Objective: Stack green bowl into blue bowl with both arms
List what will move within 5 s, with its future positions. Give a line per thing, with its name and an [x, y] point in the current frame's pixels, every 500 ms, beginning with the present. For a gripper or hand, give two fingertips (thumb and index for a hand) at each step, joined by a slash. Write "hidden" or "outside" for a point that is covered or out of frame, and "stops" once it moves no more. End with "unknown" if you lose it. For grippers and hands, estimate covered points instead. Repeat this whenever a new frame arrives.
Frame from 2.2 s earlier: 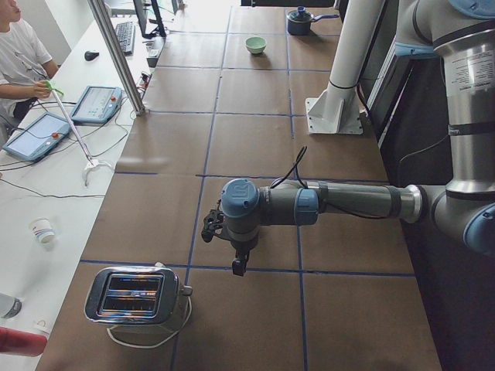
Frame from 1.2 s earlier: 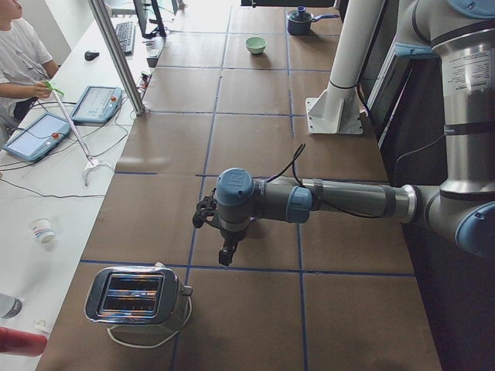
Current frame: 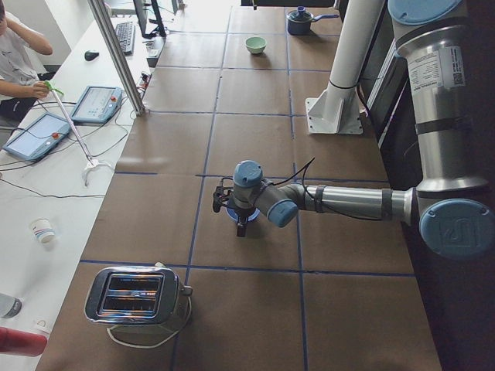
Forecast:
blue bowl: [242, 213] [242, 213] [242, 213] [244, 181] [246, 143] [249, 111] stops
left gripper: [241, 237]/[243, 230] [241, 232]/[243, 225] [241, 228]/[243, 221] [245, 194]/[246, 188] [249, 153]/[250, 149] [253, 120]/[254, 117] [253, 118]/[254, 113] [252, 120]/[252, 114] [243, 166]/[244, 161] [232, 219]/[235, 215] [223, 266]/[227, 262]
right gripper: [255, 10]/[255, 8] [255, 10]/[255, 8] [255, 10]/[255, 8] [254, 10]/[254, 8] [253, 10]/[253, 8] [252, 10]/[252, 8] [250, 10]/[250, 8] [246, 10]/[246, 8] [247, 14]/[247, 12] [249, 19]/[249, 17] [250, 25]/[250, 22]
hand on the left: [45, 83]/[49, 89] [41, 88]/[45, 93] [37, 92]/[40, 97] outside outside outside outside outside outside outside outside

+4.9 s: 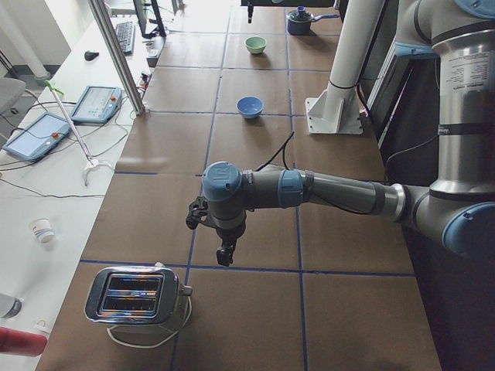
green bowl: [256, 45] [256, 45] [254, 45] [253, 45] [244, 53] [243, 72] [249, 96] [251, 104] stops
left gripper: [223, 266]/[227, 262] [225, 269]/[228, 266] [225, 270]/[228, 266] [225, 270]/[228, 266] [226, 269]/[229, 265] [226, 268]/[229, 264] [226, 268]/[230, 264] [227, 268]/[230, 264] [227, 270]/[230, 266] [227, 272]/[230, 268] [231, 275]/[233, 271]
right gripper: [250, 23]/[250, 21] [253, 37]/[253, 34] [253, 39]/[253, 36] [253, 40]/[253, 37] [246, 48]/[246, 45] [246, 67]/[246, 64] [253, 91]/[253, 87] [253, 97]/[253, 93] [248, 78]/[248, 74] [240, 46]/[240, 43] outside

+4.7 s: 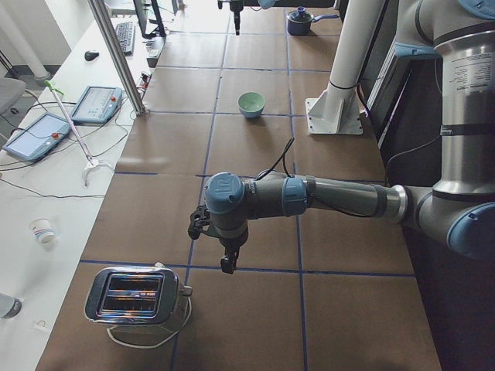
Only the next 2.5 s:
left gripper: [227, 273]/[230, 269] [233, 276]/[235, 272] [239, 279]/[241, 275] stops

